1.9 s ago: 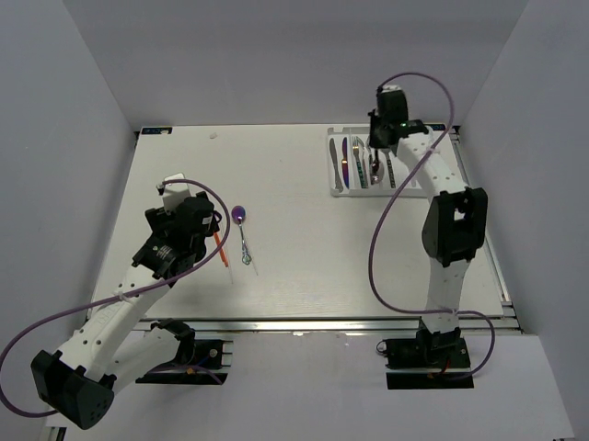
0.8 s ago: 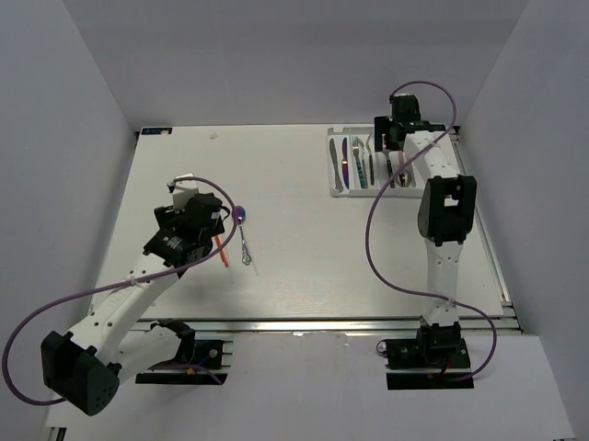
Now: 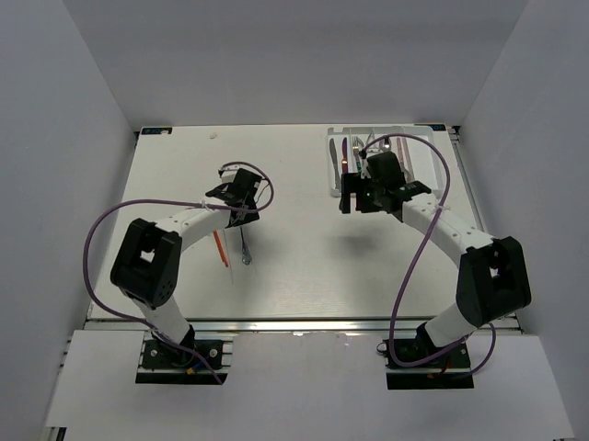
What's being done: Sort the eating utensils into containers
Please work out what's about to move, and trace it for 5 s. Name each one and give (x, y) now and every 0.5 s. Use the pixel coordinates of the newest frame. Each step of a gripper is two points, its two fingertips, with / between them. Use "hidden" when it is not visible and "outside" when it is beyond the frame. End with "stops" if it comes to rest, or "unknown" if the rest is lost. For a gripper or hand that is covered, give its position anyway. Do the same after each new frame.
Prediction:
iridescent spoon with ornate handle: (242, 235) (242, 234) (243, 233) (243, 233) (244, 231) (266, 212) (285, 203) (289, 203) (348, 160) (382, 158) (388, 160)
robot's left gripper: (233, 221)/(248, 217) (237, 222)/(243, 220) (237, 221)/(242, 220) (240, 224)/(241, 224) (241, 222)/(241, 222) (263, 197)/(264, 197) (291, 198)/(291, 198) (289, 196)/(290, 195) (242, 175)/(272, 165) (191, 215)/(224, 210) (191, 221)/(224, 216)
robot's right gripper: (340, 206)/(367, 204) (336, 211)/(361, 208) (335, 210)/(361, 207) (335, 209)/(361, 206) (334, 211)/(360, 207) (300, 228)/(316, 223) (273, 217)/(291, 211) (288, 216)/(288, 216) (340, 176)/(340, 176) (396, 156)/(396, 156) (399, 161)/(401, 160)

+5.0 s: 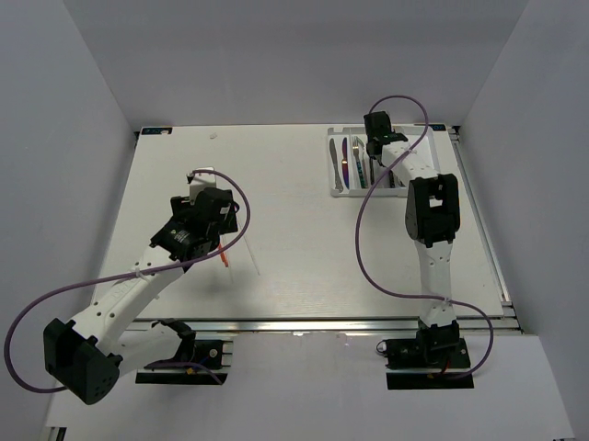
white chopstick: (247, 242) (247, 242) (247, 242) (247, 242) (247, 242) (257, 239) (301, 217) (393, 159) (423, 152) stops
robot's left gripper: (191, 221)/(224, 216) (191, 221)/(223, 217) (163, 221)/(195, 208) (149, 222)/(180, 204) (152, 221)/(183, 205) (153, 221)/(184, 205) (153, 222)/(184, 206) (155, 221)/(187, 206) (165, 220)/(197, 208) stops
robot's right gripper: (399, 161)/(401, 160) (380, 167)/(405, 160) (285, 188)/(311, 181) (234, 217)/(253, 210) (239, 221)/(250, 216) (253, 218)/(253, 218) (291, 196)/(291, 196) (399, 123)/(399, 123) (428, 135)/(428, 135) (427, 130)/(427, 130) (434, 122)/(434, 122)

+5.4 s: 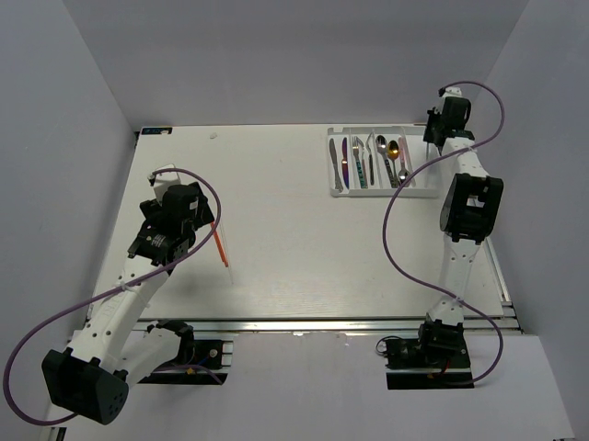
white chopstick: (226, 248) (226, 248) (226, 248) (226, 248) (226, 248) (233, 250) (261, 248) (303, 232) (367, 184) (417, 150) (423, 157)
robot's left gripper: (168, 220)/(200, 208) (168, 220)/(200, 208) (154, 223)/(184, 208) (140, 225)/(169, 206) (145, 224)/(174, 205) (146, 223)/(176, 205) (146, 223)/(176, 205) (147, 223)/(177, 205) (148, 222)/(178, 205) (155, 222)/(185, 206) (159, 222)/(189, 207)
robot's right gripper: (430, 133)/(430, 133) (413, 133)/(435, 135) (272, 185)/(298, 178) (223, 231)/(240, 224) (221, 226)/(236, 221) (231, 225)/(239, 222) (267, 226)/(267, 226) (293, 233)/(293, 233) (367, 152)/(367, 152) (422, 118)/(422, 118) (414, 133)/(431, 133)

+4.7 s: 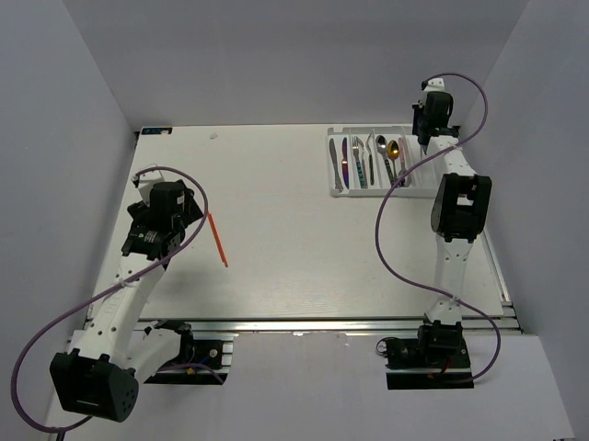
orange chopstick: (217, 238) (217, 238) (217, 238) (217, 238) (217, 238) (218, 236) (216, 238) (236, 234) (265, 233) (277, 225) (415, 137)
orange chopstick: (218, 240) (218, 240) (218, 240) (218, 240) (219, 240) (222, 238) (231, 232) stops
robot's left gripper: (158, 222)/(188, 207) (162, 222)/(192, 208) (195, 236)/(215, 225) (201, 219)/(211, 212) (202, 215)/(210, 210) (203, 214)/(205, 213) (198, 222)/(198, 222) (223, 204)/(224, 204) (259, 199)/(260, 199) (243, 204)/(265, 191) (200, 209)/(229, 199)
robot's right gripper: (423, 123)/(423, 123) (409, 142)/(434, 144) (354, 161)/(383, 160) (337, 210)/(363, 208) (325, 221)/(350, 217) (324, 222)/(350, 218) (321, 221)/(346, 216) (281, 233)/(297, 228) (257, 221)/(270, 219) (265, 213)/(265, 213) (412, 118)/(413, 118)

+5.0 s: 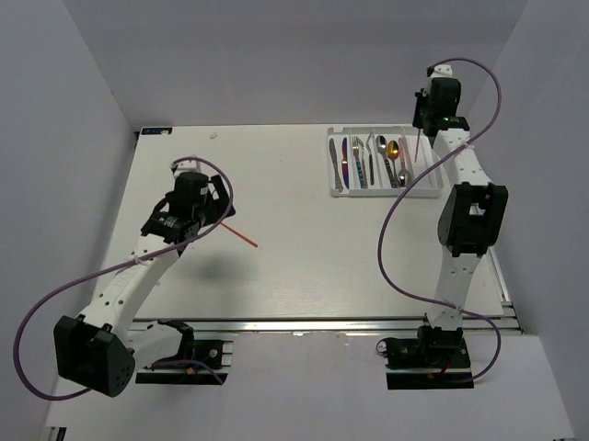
orange chopstick: (419, 134) (419, 150) (413, 159) hidden (412, 160) stops
orange chopstick: (233, 231) (233, 231) (233, 231) (233, 231) (233, 231) (233, 231) (234, 231) (245, 236) (300, 224) (313, 213) (345, 158)
robot's left gripper: (200, 214)/(229, 204) (201, 227)/(231, 219) (199, 226)/(228, 217) (209, 221)/(232, 202) (234, 238)/(251, 219) (242, 246)/(248, 239) (245, 247)/(245, 246) (254, 247)/(254, 247) (303, 242)/(303, 242) (312, 237)/(313, 237) (255, 221)/(285, 216)
robot's right gripper: (418, 117)/(419, 117) (418, 135)/(419, 135) (415, 140)/(434, 139) (370, 136)/(400, 138) (363, 195)/(390, 198) (361, 199)/(387, 201) (357, 203)/(383, 204) (327, 212)/(344, 214) (299, 218)/(314, 223) (305, 217)/(307, 217) (339, 163)/(339, 163)

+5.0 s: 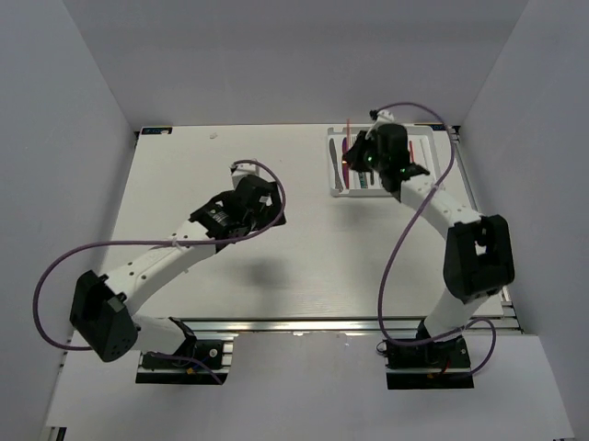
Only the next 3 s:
orange chopstick: (348, 152) (414, 148) (426, 154) (420, 160) stops
robot's left gripper: (249, 219)/(280, 214) (204, 230)/(237, 227) (206, 229)/(238, 228) (196, 218)/(229, 212) (163, 188)/(197, 172) (143, 220)/(176, 203) (147, 216)/(180, 200)
robot's right gripper: (346, 157)/(346, 157) (418, 140)/(418, 140) (422, 150)/(431, 150) (419, 129)/(448, 132) (404, 187)/(436, 187) (385, 214)/(417, 210) (385, 215)/(417, 214)

